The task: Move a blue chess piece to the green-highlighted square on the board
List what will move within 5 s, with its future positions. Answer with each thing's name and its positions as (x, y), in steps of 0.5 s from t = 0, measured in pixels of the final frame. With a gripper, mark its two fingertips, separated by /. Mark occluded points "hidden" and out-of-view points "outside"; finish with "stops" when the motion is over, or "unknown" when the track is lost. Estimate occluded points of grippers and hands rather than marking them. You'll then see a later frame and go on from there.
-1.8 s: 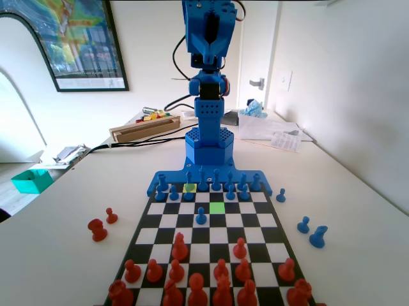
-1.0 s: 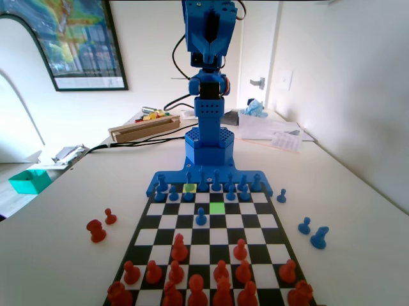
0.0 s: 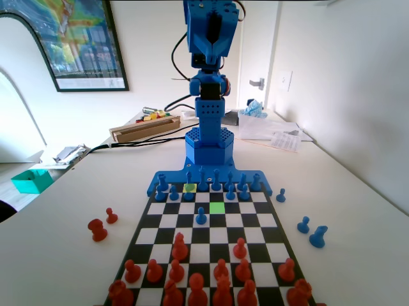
gripper: (207, 75)/(207, 75) (207, 79)/(207, 79) (186, 93)/(186, 93) (166, 126)/(166, 126) (178, 164)/(180, 163) (184, 180)/(188, 178) (181, 181)/(186, 179) (182, 185)/(187, 183) (185, 187)/(190, 185) (191, 188)/(196, 185) (189, 189)/(194, 186)

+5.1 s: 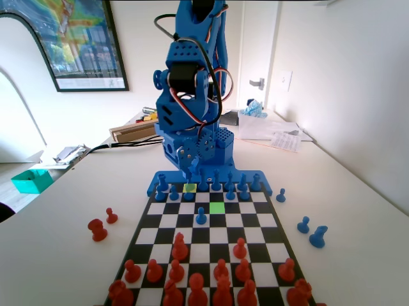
blue chess bishop: (189, 182) (189, 182) (189, 182) (189, 182) (189, 182) (188, 182) (187, 178) (185, 167) (187, 162) (203, 179) (216, 193)
gripper: (188, 188)/(193, 186) (189, 188)/(194, 185) (188, 188)/(191, 186) (186, 188)/(189, 187) (185, 191)/(187, 189) (184, 193)/(186, 192) (186, 187)/(187, 187) (184, 174)/(186, 173) (185, 165)/(186, 165) (205, 187)/(207, 186) (210, 201)/(211, 201)

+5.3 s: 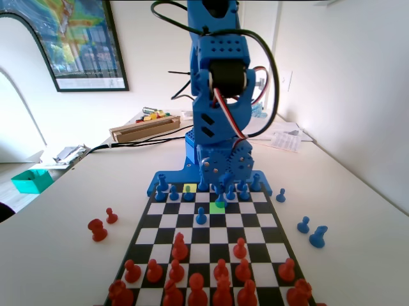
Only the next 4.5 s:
gripper: (217, 204)/(219, 204) (217, 209)/(219, 209) (213, 208)/(215, 208) (213, 210)/(221, 208) (212, 195)/(220, 194) (208, 137)/(208, 137) (203, 76)/(204, 76) (201, 85)/(202, 85) (204, 78)/(204, 78) (204, 78)/(204, 78)

